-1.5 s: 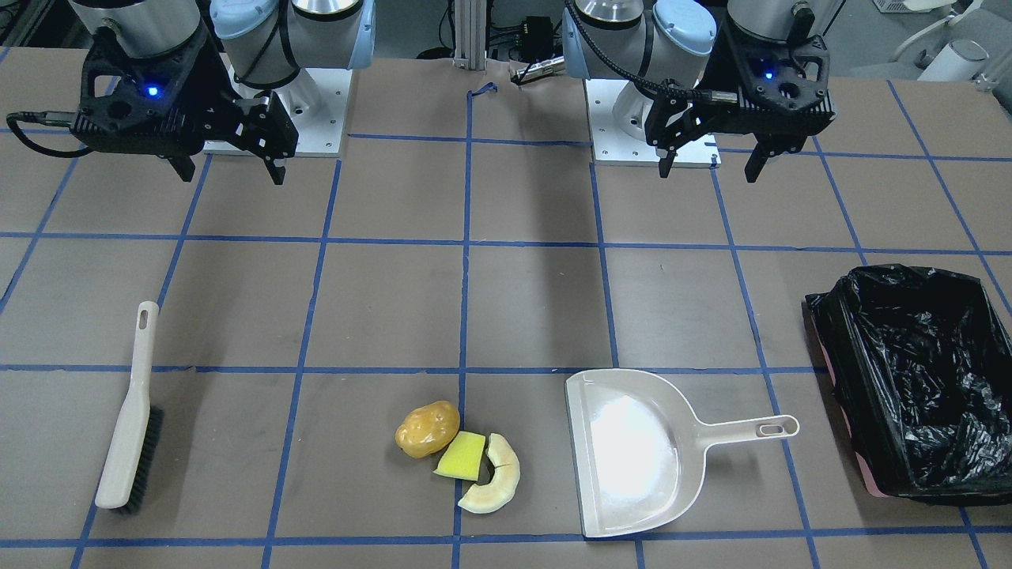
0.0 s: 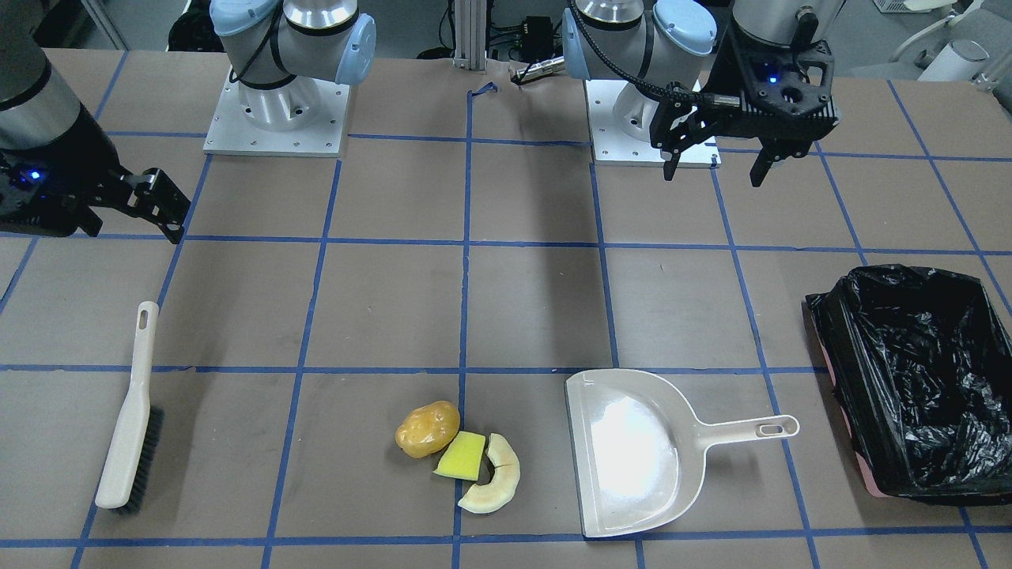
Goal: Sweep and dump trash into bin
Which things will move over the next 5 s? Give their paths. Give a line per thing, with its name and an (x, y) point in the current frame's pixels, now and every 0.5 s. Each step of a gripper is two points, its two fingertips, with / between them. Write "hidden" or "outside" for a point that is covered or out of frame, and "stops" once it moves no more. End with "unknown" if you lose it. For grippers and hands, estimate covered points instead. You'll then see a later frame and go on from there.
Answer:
robot's left gripper: (748, 183)/(669, 176) (755, 197)/(675, 180) (784, 241)/(714, 202) (764, 308)/(719, 249) (753, 367)/(728, 303) (771, 402)/(754, 338) (778, 426)/(763, 362) (767, 441)/(753, 379) (761, 453)/(747, 391) (755, 453)/(741, 395) (748, 437)/(743, 414)
robot's right gripper: (178, 241)/(102, 234) (161, 279)/(89, 283) (162, 319)/(93, 324) (172, 335)/(109, 338) (182, 336)/(126, 336) (179, 335)/(142, 334) (167, 335)/(152, 334) (158, 334)/(151, 334) (166, 329)/(157, 328) (176, 329)/(141, 327) (179, 328)/(138, 326)

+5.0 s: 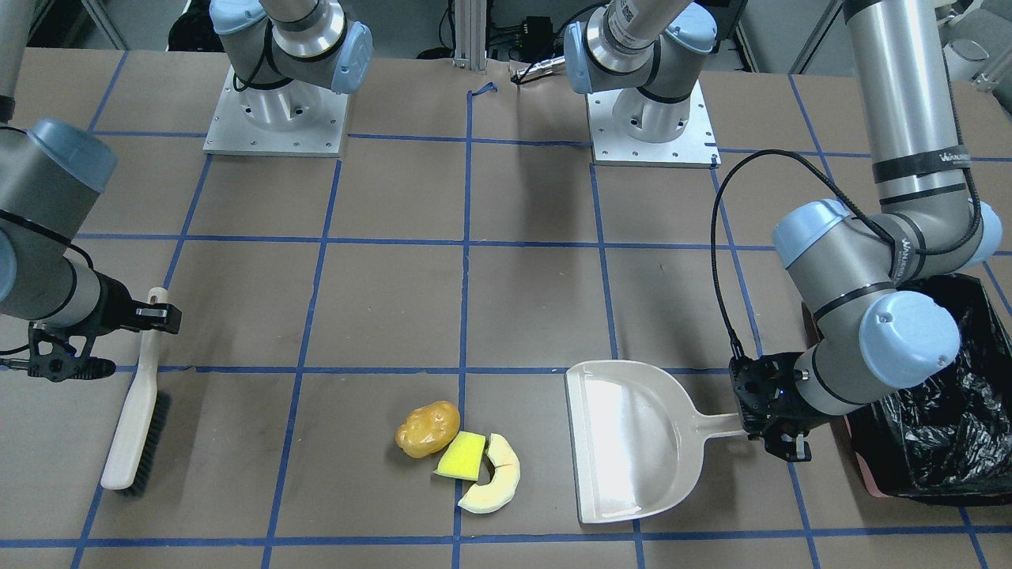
white hand brush with black bristles: (138, 403) (137, 403) (136, 403) (156, 406) (196, 412) (249, 418) (330, 424) (371, 424) (412, 425) (456, 431) (501, 437)
orange-brown potato: (427, 428) (427, 428) (427, 428) (427, 428) (427, 428) (427, 428) (428, 428) (436, 429) (452, 429) (496, 425) (540, 421)
yellow sponge wedge: (462, 457) (462, 457) (462, 457) (462, 457) (462, 457) (462, 457) (462, 457) (465, 459) (475, 461) (510, 467) (546, 472)
pale curved melon slice: (495, 477) (495, 477) (495, 477) (495, 477) (495, 477) (495, 477) (495, 477) (496, 478) (501, 481) (524, 493) (548, 505)
robot's right gripper: (179, 328)/(138, 326) (174, 328)/(145, 326) (169, 328)/(150, 327) (169, 327)/(152, 326) (201, 328)/(184, 328) (284, 338)/(267, 337) (361, 346)/(345, 344) (406, 353)/(390, 351) (441, 351)/(425, 348) (490, 369)/(474, 365) (536, 368)/(521, 365)

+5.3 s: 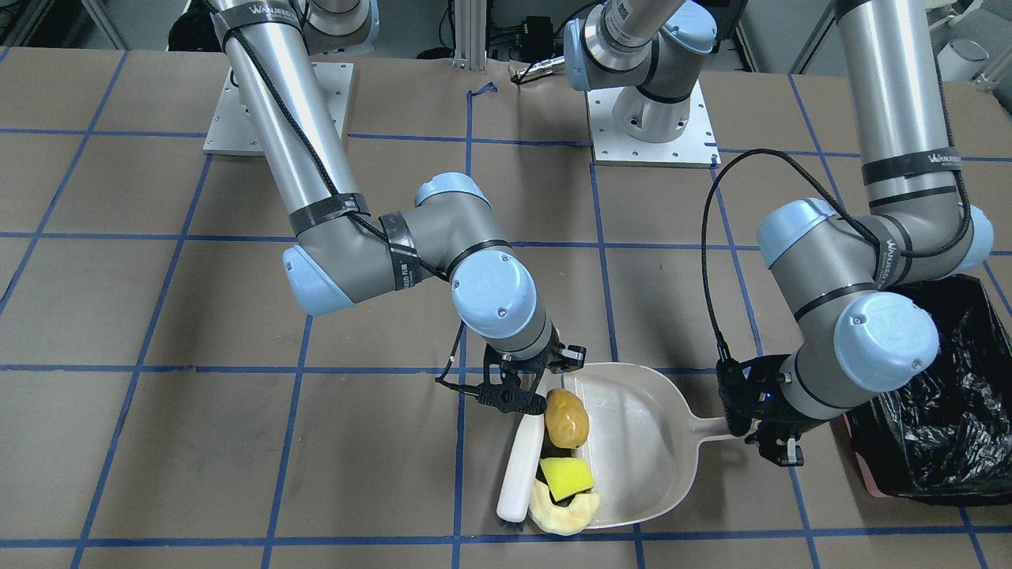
white hand brush with black bristles: (527, 441) (567, 433) (556, 424) (511, 414) (456, 402) (318, 377) (214, 387) (114, 399) (115, 408) (116, 417) (117, 427)
white dustpan: (645, 441) (644, 441) (644, 441) (644, 440) (645, 438) (664, 427) (755, 389) (845, 352) (895, 341) (945, 329) (995, 318)
orange-brown potato: (566, 419) (609, 426) (631, 425) (639, 418) (649, 411) (667, 398) (759, 361) (851, 325) (904, 316) (957, 308) (1010, 299)
yellow sponge wedge: (566, 476) (615, 480) (637, 479) (641, 474) (647, 468) (662, 457) (754, 419) (845, 382) (894, 369) (944, 356) (993, 343)
pale curved melon slice: (561, 512) (600, 503) (617, 498) (621, 494) (626, 490) (642, 478) (734, 441) (826, 404) (874, 387) (923, 371) (971, 354)
robot's left gripper: (745, 440)/(740, 418) (743, 440)/(738, 418) (742, 440)/(737, 418) (741, 440)/(737, 417) (747, 438)/(742, 416) (769, 431)/(764, 408) (862, 416)/(857, 391) (964, 377)/(957, 353) outside outside outside
robot's right gripper: (559, 364)/(543, 361) (596, 354)/(580, 352) (621, 340)/(605, 338) (592, 327)/(576, 323) (495, 316)/(478, 312) (371, 290)/(352, 287) (252, 287)/(233, 285) (163, 314)/(145, 313) (149, 338)/(131, 337) (151, 347)/(134, 346) (152, 348)/(135, 347)

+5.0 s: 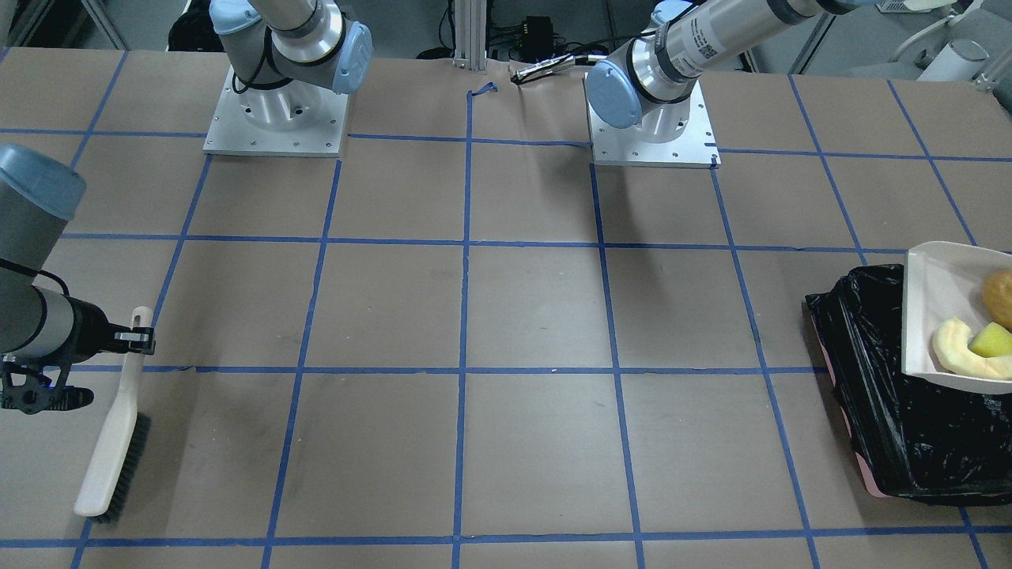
white dustpan: (996, 318) (1005, 318) (1007, 322) (1006, 329) (1009, 337) (1010, 345) stops
orange-brown potato: (1010, 299) (1010, 300) (989, 298) (952, 297) (917, 312) (882, 326) (871, 330) stops
yellow sponge wedge: (995, 343) (1004, 343) (1008, 347) (1009, 353) (1010, 357) stops
pale curved melon slice: (972, 354) (979, 353) (982, 355) (983, 358) (987, 361) (990, 364) (991, 368) (990, 371) (962, 378) (921, 380) (914, 368)
robot's right gripper: (152, 348)/(135, 347) (155, 348)/(133, 347) (159, 343)/(99, 340) (131, 288)/(58, 284) (166, 231)/(86, 228) (262, 222)/(185, 220) (271, 218)/(194, 215) (272, 203)/(195, 200) (274, 194)/(199, 192) stops

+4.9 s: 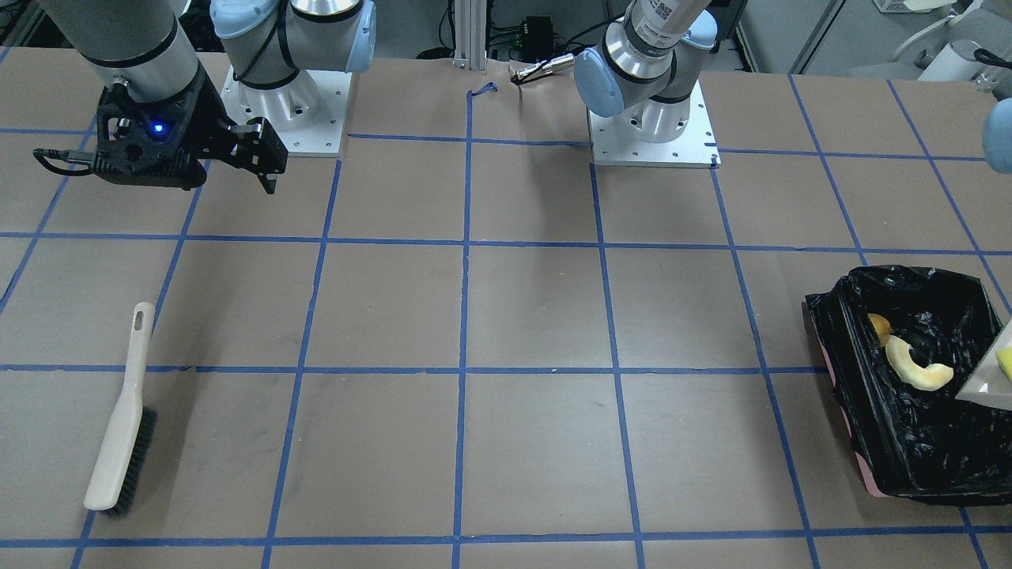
white dustpan: (1010, 351) (1010, 349) (1010, 348) hidden hidden hidden (990, 342) (958, 339) (919, 340) (850, 359) (780, 377)
yellow sponge wedge: (1010, 362) hidden hidden hidden hidden (958, 392) stops
robot's left gripper: outside outside outside outside outside outside outside outside outside (941, 394)/(937, 371) (884, 406)/(880, 382)

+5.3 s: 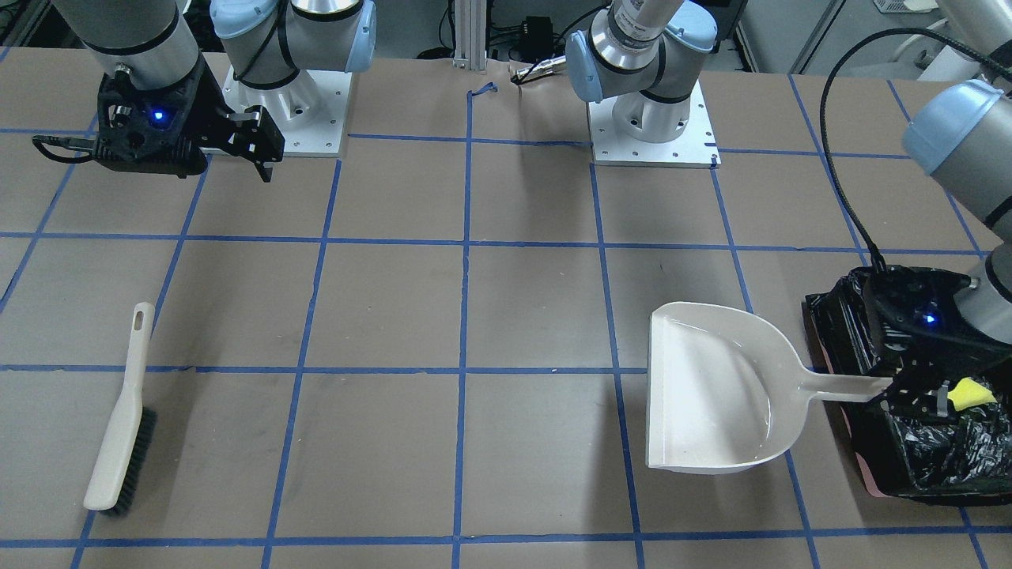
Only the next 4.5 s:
white dustpan: (740, 387) (706, 411) (685, 425) (672, 431) (659, 438) (652, 441) stops
robot's left gripper: (868, 409)/(863, 385) (832, 422)/(826, 397) (785, 429)/(779, 405) (761, 433)/(757, 409) (758, 446)/(753, 423) (748, 448)/(745, 426) (740, 459)/(734, 415) (751, 425)/(741, 382) (728, 356)/(706, 311) (712, 279)/(663, 226)

